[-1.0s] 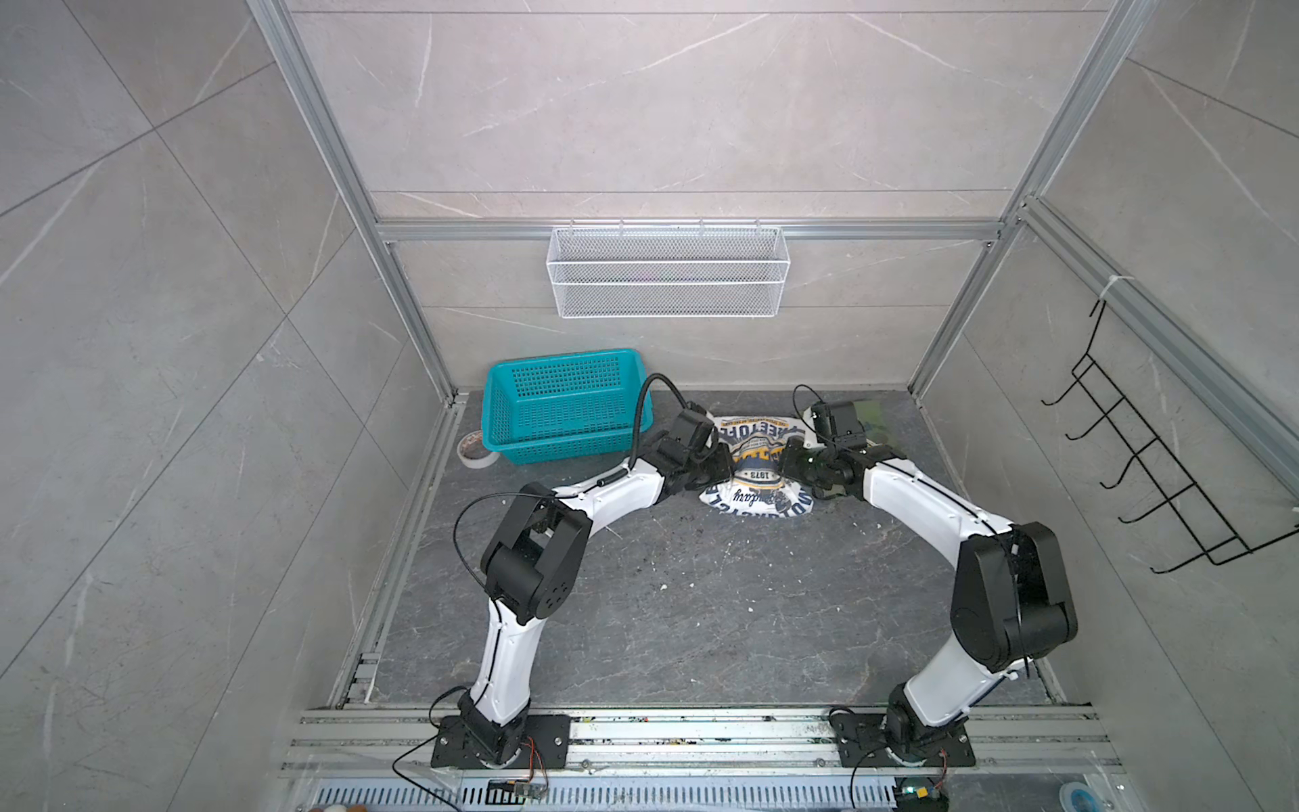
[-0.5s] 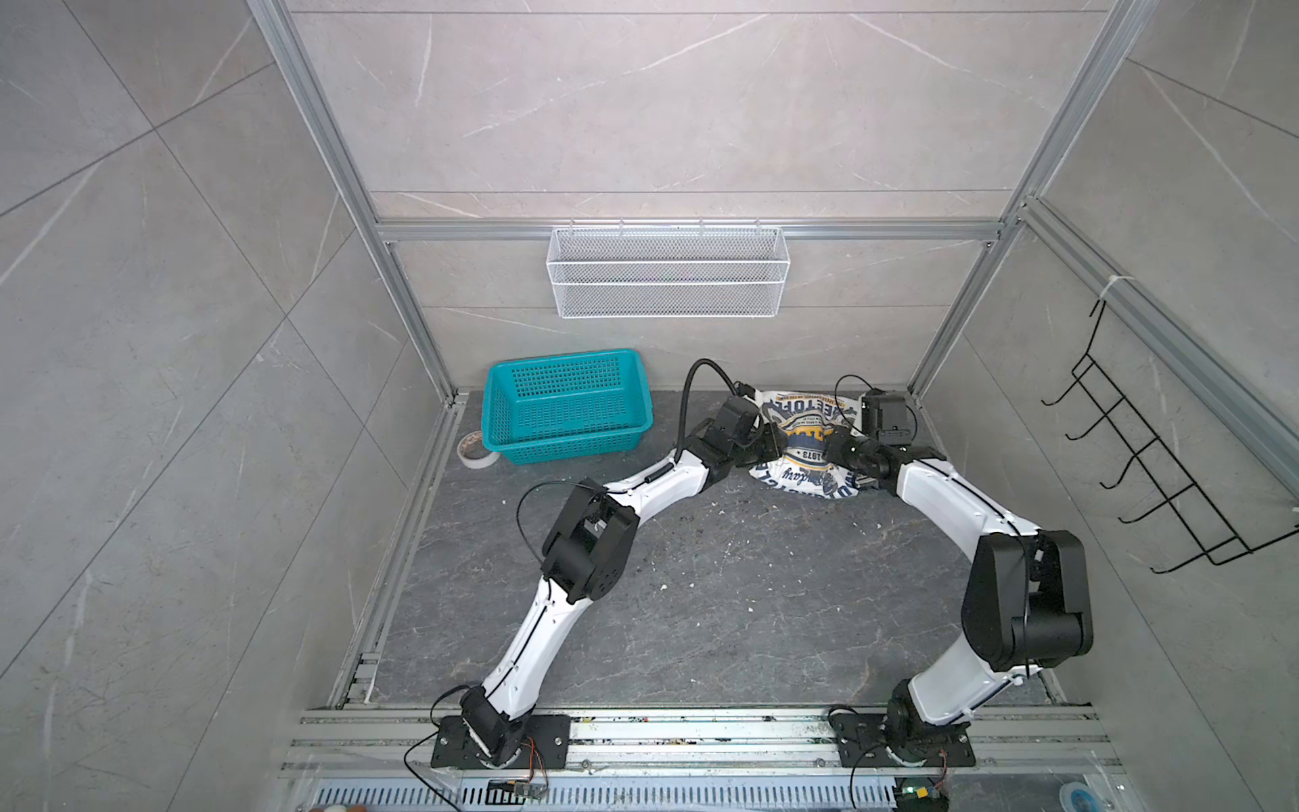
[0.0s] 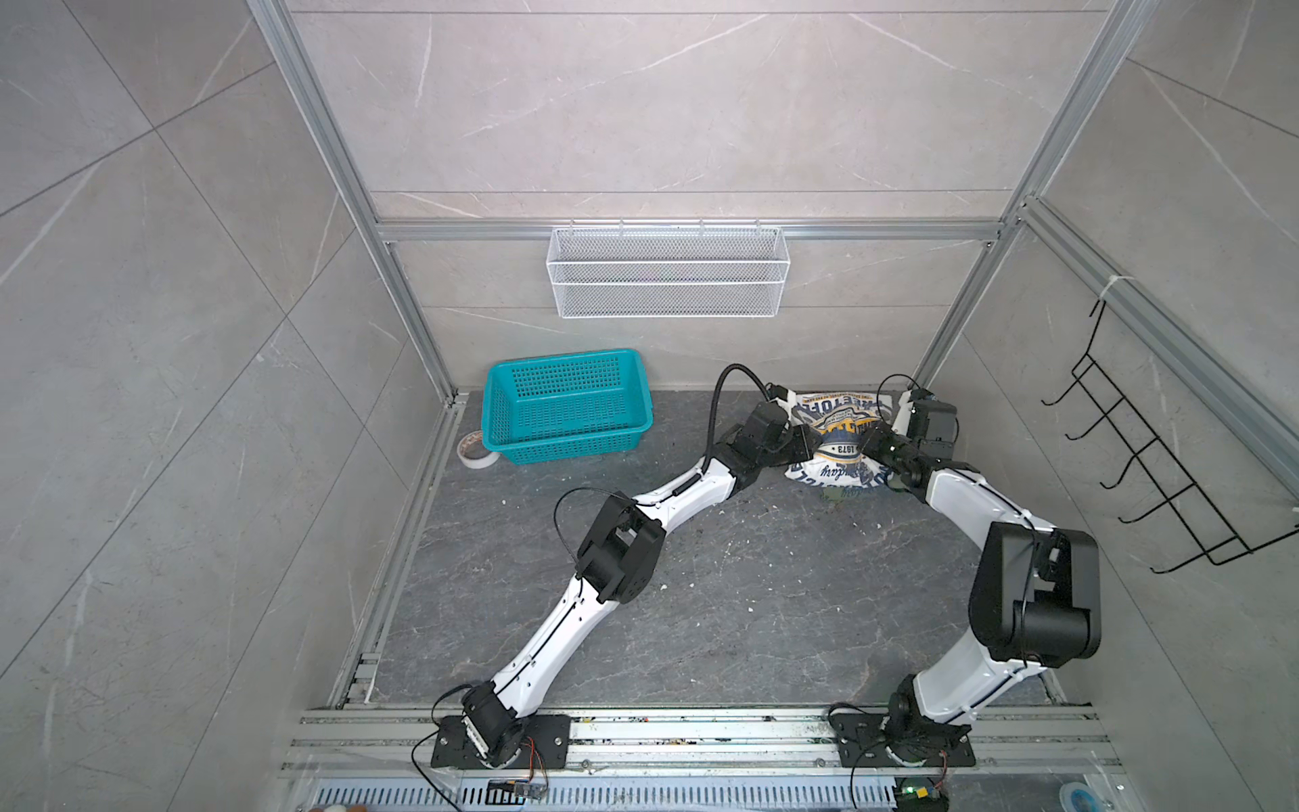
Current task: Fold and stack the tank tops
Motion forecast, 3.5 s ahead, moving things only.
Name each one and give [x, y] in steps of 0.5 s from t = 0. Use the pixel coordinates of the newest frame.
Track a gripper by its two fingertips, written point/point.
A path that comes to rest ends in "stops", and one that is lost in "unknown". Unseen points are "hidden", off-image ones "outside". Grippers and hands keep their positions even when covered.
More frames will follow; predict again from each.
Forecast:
robot's left gripper: [824, 440]/[826, 440] [836, 437]/[839, 437] [831, 457]/[848, 452] [798, 459]/[829, 452] [774, 470]/[809, 465] [743, 482]/[778, 477] [721, 487]/[757, 481] [647, 492]/[695, 491]
robot's right gripper: [865, 433]/[867, 434] [874, 419]/[876, 420] [886, 417]/[905, 435] [884, 423]/[909, 447] [868, 420]/[886, 439] [843, 412]/[859, 431] [862, 418]/[881, 445] [853, 427]/[878, 453]

